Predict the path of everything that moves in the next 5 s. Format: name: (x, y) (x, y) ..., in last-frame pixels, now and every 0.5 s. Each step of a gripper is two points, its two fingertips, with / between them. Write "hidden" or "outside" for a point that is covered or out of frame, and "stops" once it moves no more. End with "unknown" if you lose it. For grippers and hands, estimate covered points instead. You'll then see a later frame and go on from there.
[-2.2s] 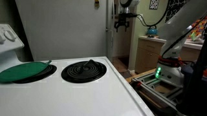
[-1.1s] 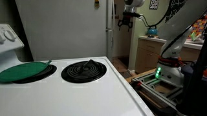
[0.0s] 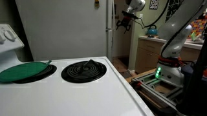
gripper: (124, 34)/(117, 31) (122, 34)/(116, 30) (120, 35)/(115, 31) (118, 35)/(113, 32) (117, 34)/(113, 32) (117, 34)/(113, 33) (116, 35)/(112, 33) (114, 34)/(112, 34) (114, 34)/(112, 34) (115, 34)/(113, 34) (121, 34)/(120, 34)

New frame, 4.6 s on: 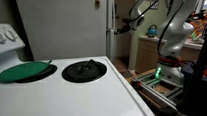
white refrigerator door: (110, 53) (113, 54) (115, 54) stops
gripper: (116, 34)/(114, 34) (122, 34)/(121, 34) (126, 36)/(123, 34) (127, 36)/(124, 33) (133, 31)/(129, 27) (135, 26)/(129, 22) (133, 26)/(126, 22) (129, 25)/(122, 21) (125, 26)/(119, 20) (123, 29)/(117, 23) (122, 30)/(117, 24)

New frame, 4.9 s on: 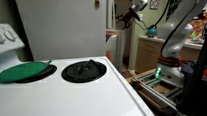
white refrigerator door: (115, 54) (116, 54) (116, 54) (117, 54) (117, 54) (117, 54) (117, 54) (118, 54) (119, 54) stops
gripper: (122, 30)/(117, 24) (123, 31)/(118, 25) (127, 32)/(121, 27) (129, 32)/(123, 28) (133, 31)/(126, 28) (129, 26)/(122, 22) (125, 29)/(118, 26) (124, 32)/(118, 29) (127, 31)/(121, 30) (132, 31)/(125, 31) (132, 29)/(126, 28)

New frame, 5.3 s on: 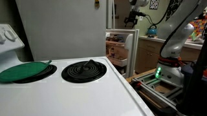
gripper: (132, 28)/(126, 27) (132, 28)/(126, 27) (132, 28)/(126, 27) (131, 28)/(125, 28) (128, 35)/(122, 35) (126, 40)/(120, 39) (125, 41)/(120, 41) (121, 48)/(117, 49) (120, 49)/(116, 51) (120, 50)/(116, 53) (119, 53)/(115, 56)

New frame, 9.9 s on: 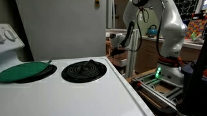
small condiment bottle: (116, 58) (116, 58) (116, 58) (116, 58) (116, 58) (116, 58) (115, 57) (115, 56) (115, 54) (115, 54) (116, 56)
gripper: (119, 55)/(113, 57) (119, 55)/(113, 57) (119, 55)/(113, 57) (119, 55)/(114, 57) (118, 56)/(114, 58) (118, 57)/(114, 58) (116, 54)/(113, 56) (116, 52)/(113, 53) (116, 50)/(113, 52) (116, 50)/(114, 52) (117, 53)/(115, 54)

